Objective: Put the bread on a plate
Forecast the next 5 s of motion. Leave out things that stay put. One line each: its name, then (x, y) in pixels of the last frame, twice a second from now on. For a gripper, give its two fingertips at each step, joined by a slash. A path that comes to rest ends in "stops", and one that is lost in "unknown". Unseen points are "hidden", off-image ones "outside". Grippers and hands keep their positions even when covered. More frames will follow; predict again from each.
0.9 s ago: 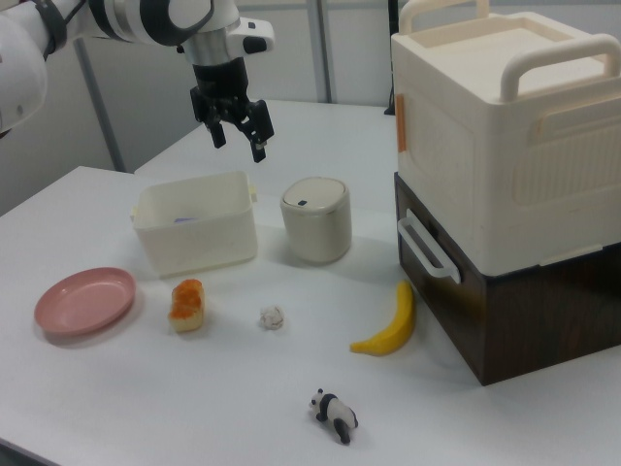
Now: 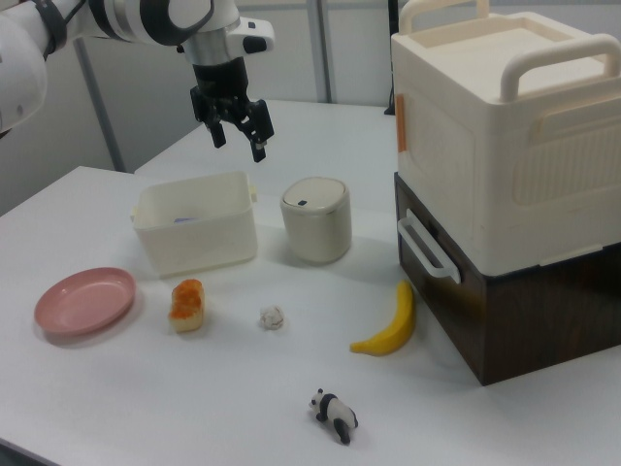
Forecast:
bread roll: (187, 305) (187, 305) (187, 305) (187, 305) (187, 305) (187, 305) (187, 305) (187, 305) (173, 299) (148, 289) (107, 298)
gripper: (260, 160)/(224, 147) (261, 162)/(225, 149) (261, 168)/(224, 157) (253, 179)/(214, 172) (233, 208)/(191, 208) (209, 261)/(165, 266) (204, 283)/(161, 292) (207, 295)/(166, 304) (194, 303)/(183, 306) (155, 288)/(150, 290) (104, 282)/(99, 284)

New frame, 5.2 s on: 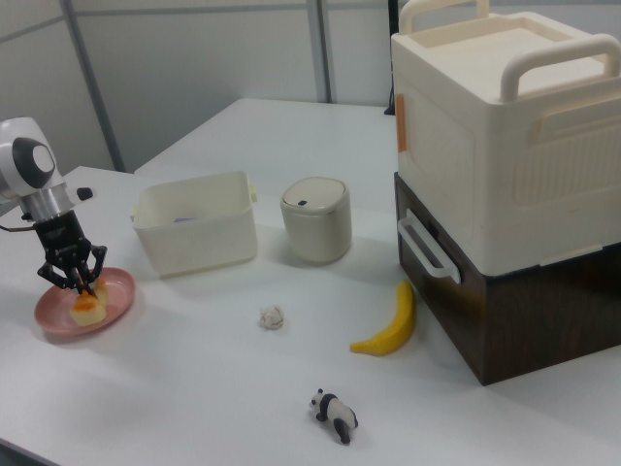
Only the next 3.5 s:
gripper: (95, 301)/(90, 303) (103, 287)/(88, 291) (121, 251)/(81, 263) (122, 195)/(76, 205) (172, 192)/(127, 193) (240, 184)/(200, 177) (240, 164)/(203, 153) (236, 158)/(201, 146)

